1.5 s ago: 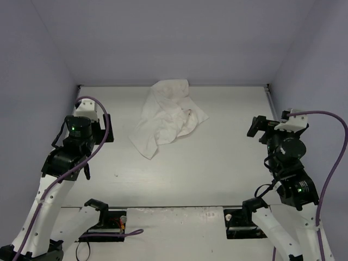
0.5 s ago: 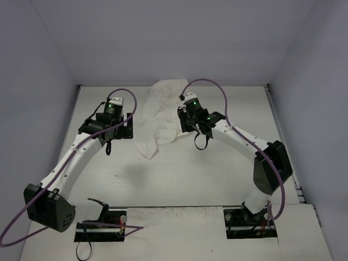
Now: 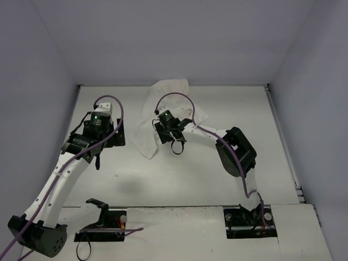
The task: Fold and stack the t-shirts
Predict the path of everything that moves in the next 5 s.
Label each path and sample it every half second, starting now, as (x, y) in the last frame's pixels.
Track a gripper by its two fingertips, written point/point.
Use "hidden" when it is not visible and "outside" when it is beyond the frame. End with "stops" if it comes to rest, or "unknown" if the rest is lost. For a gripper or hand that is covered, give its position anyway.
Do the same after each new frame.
white t-shirt with red print: (166, 116) (177, 113) (187, 111) (173, 98) (177, 127) (174, 153) (174, 153) (174, 153) (173, 151) (168, 141) (166, 141)
robot's left gripper: (100, 140)/(121, 138) (99, 142)/(121, 140) (110, 138)/(130, 137) (101, 127)/(123, 124) (98, 123)/(120, 120) (114, 137)/(132, 136) (135, 154)/(150, 154) (133, 164)/(144, 163) (136, 147)/(138, 147) (113, 98)/(129, 95) (108, 121)/(120, 115)
robot's right gripper: (163, 140)/(170, 137) (171, 140)/(172, 140) (199, 112)/(201, 112) (145, 51)/(147, 50) (211, 40)/(213, 39) (214, 142)/(216, 142) (217, 132)/(219, 132) (218, 131)/(219, 131) (218, 132)/(220, 132) (222, 110)/(223, 110) (218, 119)/(220, 119)

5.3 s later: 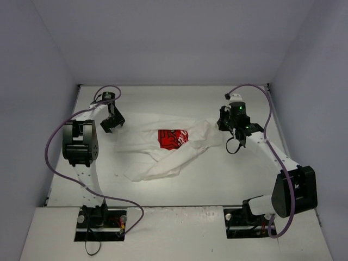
white t-shirt with red print: (165, 142) (165, 142) (165, 135) (165, 128) (170, 95) (169, 79) (168, 119) (169, 146) (167, 149) (167, 142) (167, 142)
robot's left gripper: (111, 132)/(120, 126) (117, 130)/(119, 128) (113, 109)/(114, 108) (98, 95)/(99, 94) (89, 32)/(91, 30) (71, 39)/(73, 38) (44, 72)/(47, 71) (75, 81)/(77, 80) (104, 105)/(105, 104) (107, 96)/(115, 92) (101, 104)/(115, 97)
robot's right gripper: (218, 123)/(220, 123) (219, 123)/(220, 123) (221, 120)/(222, 120) (239, 101)/(241, 101) (242, 29)/(244, 28) (255, 41)/(257, 40) (295, 70)/(298, 69) (256, 60)/(258, 60) (216, 105)/(217, 104) (212, 87)/(218, 86) (218, 98)/(230, 98)

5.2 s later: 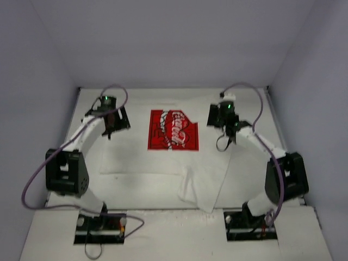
white t-shirt with red print: (167, 142) (168, 139) (172, 123) (172, 121) (172, 121) (172, 121) (172, 122) (172, 123) (172, 123) (171, 124) (171, 127)
robot's left gripper: (111, 132)/(127, 127) (119, 149)/(134, 145) (122, 127)/(136, 122) (96, 135)/(111, 127) (102, 143)/(113, 135) (110, 142)/(116, 138) (111, 143)/(113, 142) (110, 144)/(111, 143) (110, 145)/(111, 144) (109, 144)/(110, 143) (102, 140)/(103, 139)
robot's right gripper: (210, 119)/(221, 120) (218, 144)/(227, 148) (223, 120)/(231, 123) (230, 114)/(239, 118) (227, 137)/(236, 142) (227, 138)/(236, 143) (225, 143)/(234, 148) (219, 143)/(227, 147) (222, 142)/(228, 145) (224, 146)/(227, 147) (230, 150)/(231, 150)

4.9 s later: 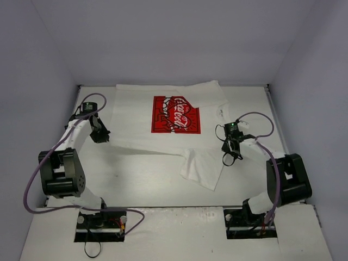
robot's left gripper: (106, 141)/(107, 140) (98, 150)/(100, 149) (98, 144)/(100, 143) (98, 155)/(100, 154) (98, 148)/(99, 147) (104, 140)/(105, 139) (105, 137)/(107, 136) (95, 129)/(107, 121) (129, 131)/(143, 127) (171, 159)/(186, 158) (180, 162)/(191, 161)
robot's right gripper: (227, 150)/(228, 151) (235, 149)/(236, 150) (233, 138)/(234, 139) (236, 142)/(237, 142) (233, 138)/(235, 139) (230, 133)/(232, 134) (229, 133)/(230, 134) (229, 126)/(236, 127) (231, 129)/(238, 131) (223, 155)/(231, 157) (222, 161)/(231, 164)

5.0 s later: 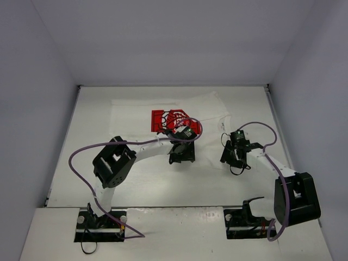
robot's left gripper: (181, 161)/(191, 161) (189, 162)/(190, 161) (187, 133)/(188, 133) (184, 109)/(185, 109) (181, 126)/(183, 125) (185, 135)/(187, 135) (184, 140)/(185, 140) (165, 130)/(177, 129) (113, 142)/(125, 137) (110, 139)/(118, 134) (110, 133)/(113, 131)
robot's right gripper: (222, 162)/(231, 165) (221, 162)/(225, 164) (219, 134)/(220, 135) (217, 109)/(218, 109) (219, 123)/(220, 124) (221, 134)/(222, 134) (222, 139)/(223, 139) (217, 128)/(227, 130) (193, 127)/(197, 127) (194, 134)/(198, 134) (188, 130)/(191, 130)

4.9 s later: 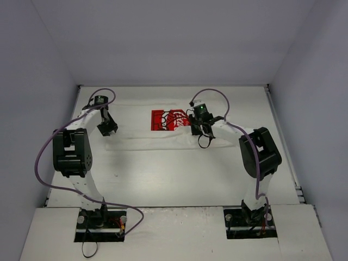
robot's left gripper: (110, 135)/(115, 132) (112, 130)/(113, 129) (113, 125)/(114, 124) (106, 131)/(115, 124) (101, 144)/(112, 137) (113, 123)/(119, 120) (119, 124)/(122, 124) (115, 120)/(119, 118) (113, 123)/(115, 122) (114, 124)/(119, 122) (112, 139)/(123, 134)
robot's right gripper: (191, 132)/(194, 131) (174, 124)/(176, 123) (168, 134)/(168, 133) (163, 138)/(164, 137) (165, 125)/(167, 124) (171, 120)/(172, 119) (178, 126)/(179, 125) (181, 124)/(182, 124) (179, 118)/(182, 117) (204, 121)/(208, 121) (207, 136)/(218, 136)

